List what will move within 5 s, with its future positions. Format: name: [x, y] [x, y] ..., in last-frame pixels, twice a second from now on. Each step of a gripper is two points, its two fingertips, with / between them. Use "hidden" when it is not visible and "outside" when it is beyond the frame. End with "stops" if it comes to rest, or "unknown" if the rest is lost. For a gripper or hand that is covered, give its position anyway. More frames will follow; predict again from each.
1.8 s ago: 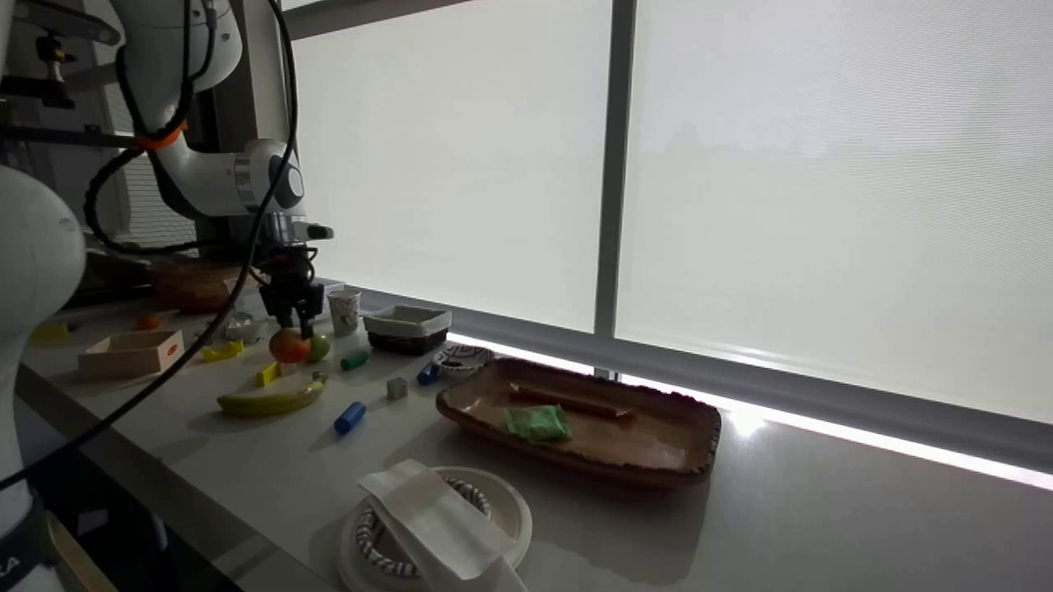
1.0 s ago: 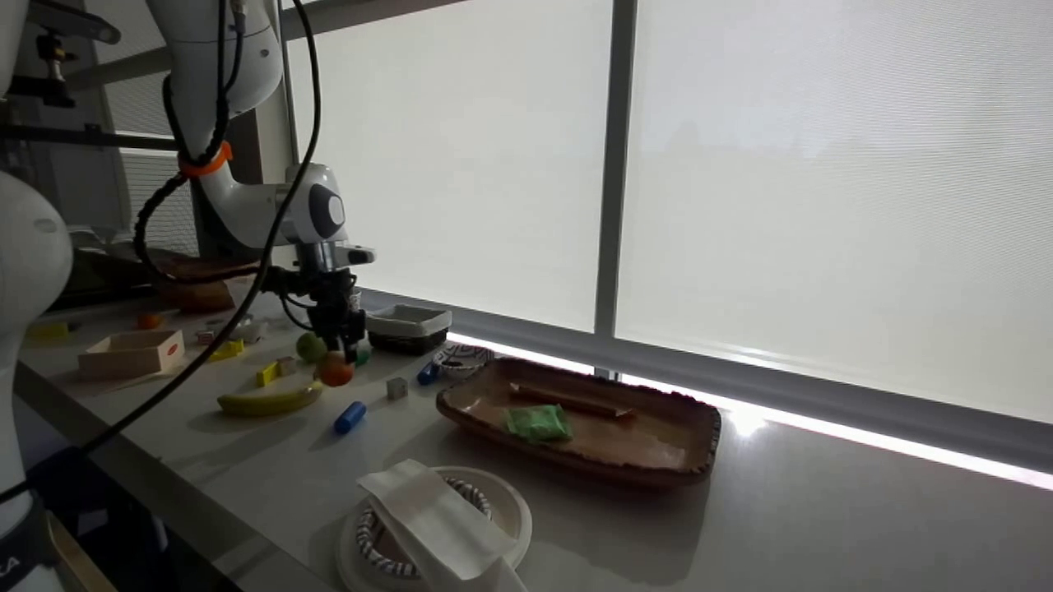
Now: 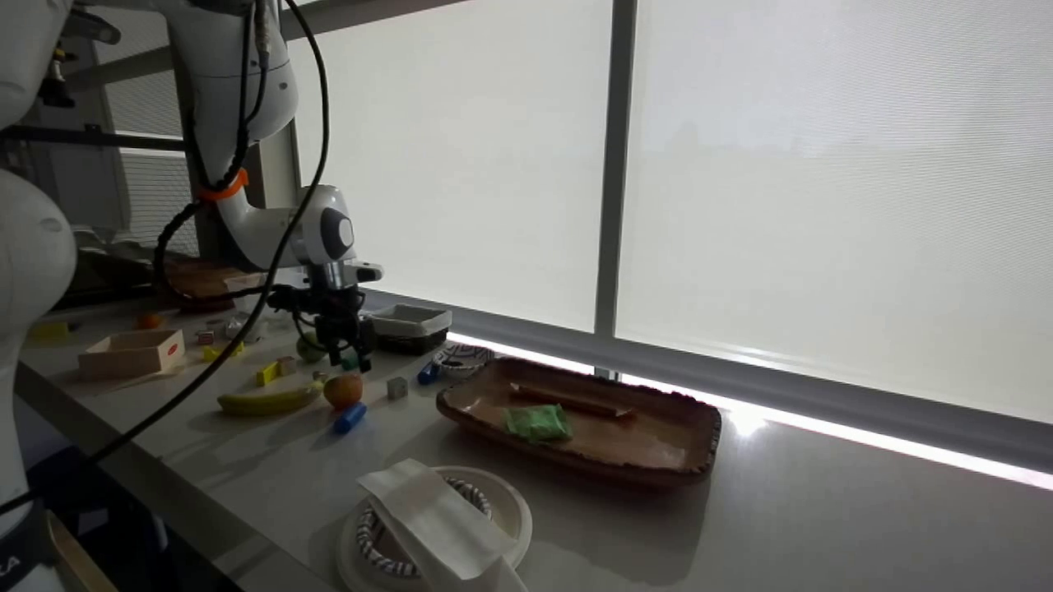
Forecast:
gripper: [365, 370]/[337, 365] [354, 350]/[325, 345] [332, 329]/[302, 321] [306, 342]/[278, 327] [296, 353]/[272, 340] [299, 356]/[274, 345] [299, 359]/[275, 348] [298, 358]/[276, 347] [299, 366]/[280, 356] [295, 368]/[287, 363] [288, 360]/[280, 356]

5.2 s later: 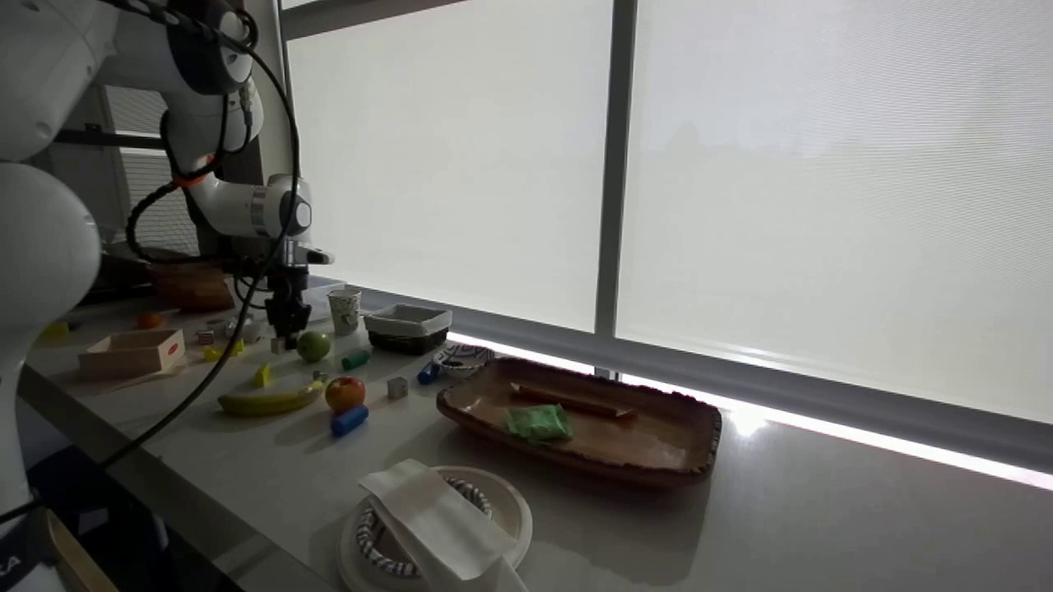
small wooden block: [278, 345] [321, 339] [356, 357] [361, 372] hidden hidden hidden hidden hidden hidden hidden
gripper: [291, 349]/[283, 346] [333, 339]/[324, 339] [372, 361]/[362, 360] [376, 373]/[365, 372] [361, 383]/[349, 381] [354, 388]/[343, 386] [358, 390]/[343, 387] [359, 359]/[332, 355] [303, 357]/[289, 350] [262, 379]/[257, 370] [289, 389]/[283, 377]

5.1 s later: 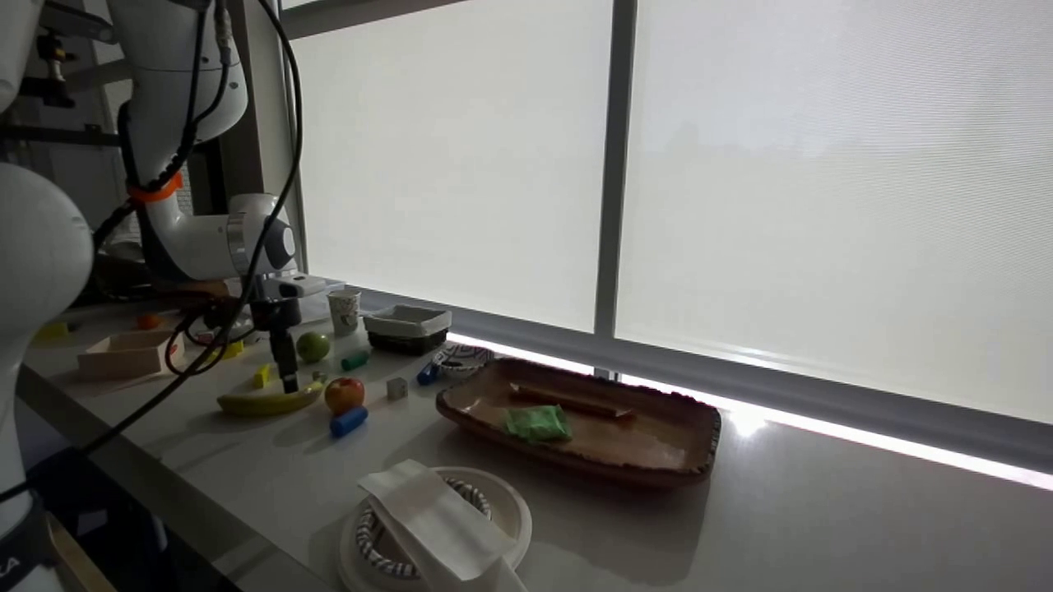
yellow banana: [273, 401] [273, 401] [271, 399] [267, 397] [258, 381] [246, 362] [235, 344] [212, 347] [215, 360] [210, 365] [204, 369]
gripper: [292, 390]/[285, 376] [291, 397]/[284, 381] [290, 404]/[285, 391] [286, 402]/[282, 394] [259, 386]/[255, 380] [253, 350]/[243, 348] [275, 341]/[260, 338] [255, 344]/[238, 341] [255, 355]/[236, 352] [264, 364]/[246, 362] [246, 364]/[227, 361]

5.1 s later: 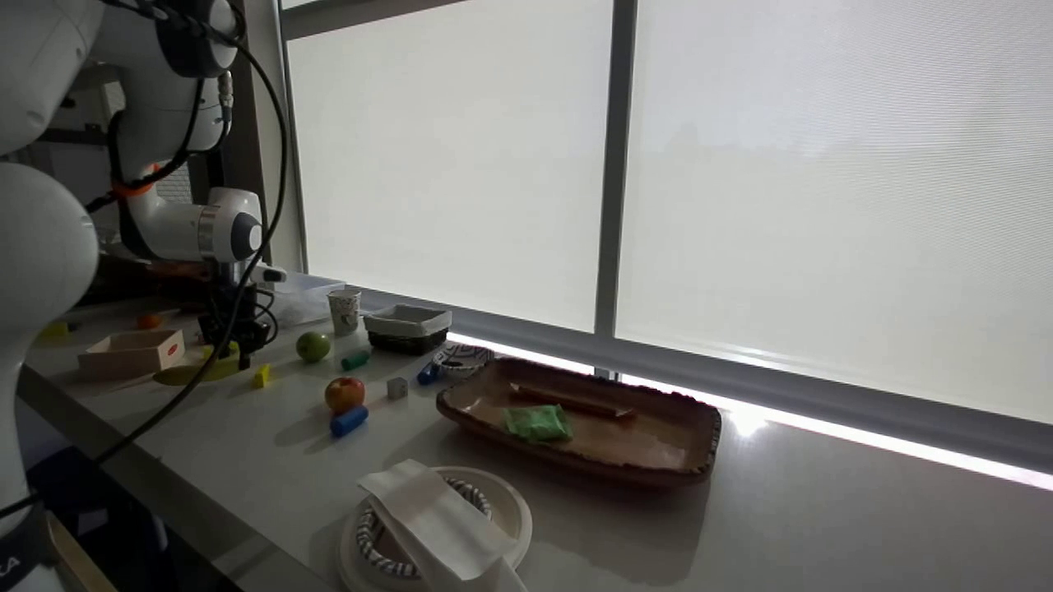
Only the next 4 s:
yellow banana: [202, 370] [212, 385] stops
gripper: [244, 367]/[226, 364] [255, 373]/[229, 369] [257, 352]/[216, 347] [264, 337]/[221, 334] [298, 328]/[254, 326] [305, 318]/[263, 313] [281, 288]/[240, 282] [277, 277]/[234, 272] [271, 271]/[228, 266]

